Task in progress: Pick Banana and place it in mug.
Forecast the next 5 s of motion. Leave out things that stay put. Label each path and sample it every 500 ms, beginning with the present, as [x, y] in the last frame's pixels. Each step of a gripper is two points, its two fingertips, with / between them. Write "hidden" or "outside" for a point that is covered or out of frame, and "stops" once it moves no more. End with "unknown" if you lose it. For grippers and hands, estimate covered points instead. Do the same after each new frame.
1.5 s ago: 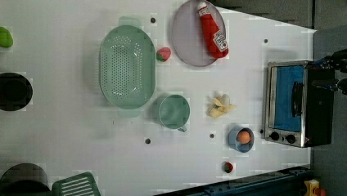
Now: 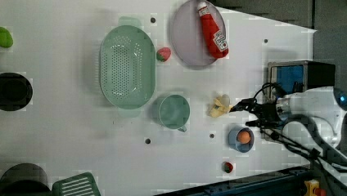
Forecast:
peeled toy banana: [221, 107] [221, 107] [222, 105] [230, 102] [259, 99] [277, 97] [246, 107] [209, 119] [190, 114] [176, 118] [172, 114]
black robot gripper: [230, 110]/[246, 124] [220, 101]/[235, 111] [217, 104]/[227, 110] [224, 103]/[231, 106] [252, 100]/[258, 103] [270, 99]/[274, 101] [239, 110]/[243, 113] [202, 122]/[206, 125] [183, 117]/[188, 119] [173, 121]/[178, 122] [182, 109]/[195, 116]

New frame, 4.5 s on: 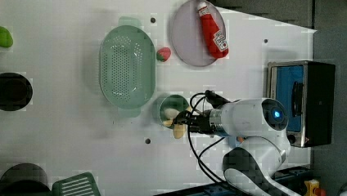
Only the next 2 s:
black robot gripper: [172, 121]/[177, 122] [179, 110]/[192, 117] [257, 86]/[276, 107] [323, 90]/[336, 119] [331, 98]/[345, 128]

